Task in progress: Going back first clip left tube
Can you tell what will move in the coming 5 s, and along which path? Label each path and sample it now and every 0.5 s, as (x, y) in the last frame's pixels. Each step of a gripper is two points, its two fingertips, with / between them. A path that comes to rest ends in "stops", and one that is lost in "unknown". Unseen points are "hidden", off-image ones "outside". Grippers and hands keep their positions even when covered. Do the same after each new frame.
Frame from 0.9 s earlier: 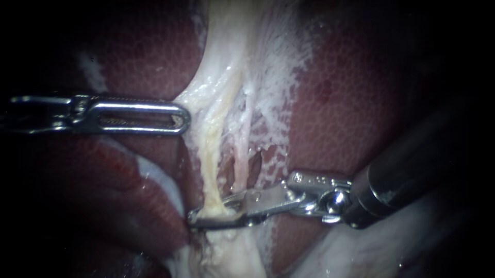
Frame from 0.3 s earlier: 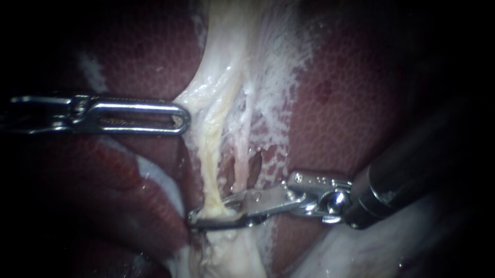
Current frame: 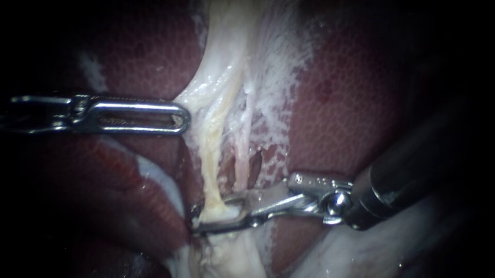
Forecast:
white surgical clip: (220, 215) (220, 217) (207, 221) (207, 221) (208, 222) (213, 219) (219, 214) stops
right gripper: (193, 209)/(193, 229) (195, 202)/(197, 243) (182, 202)/(184, 239) (183, 202)/(185, 241) (184, 203)/(186, 242) (189, 202)/(191, 242) (191, 202)/(191, 241) (211, 195)/(208, 235) (236, 174)/(236, 219) (260, 151)/(266, 201) (294, 134)/(300, 187)

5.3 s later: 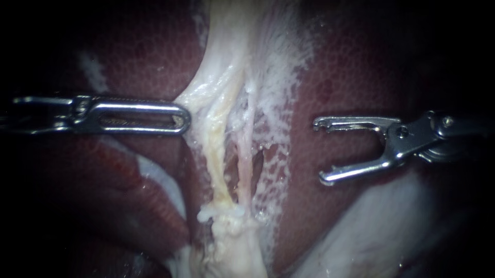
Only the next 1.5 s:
pale gallbladder neck with duct: (221, 94) (225, 94) (228, 94) (231, 94)
left gripper: (189, 118)/(187, 122) (201, 124)/(198, 129) (212, 131)/(209, 135) (220, 136)/(218, 141)

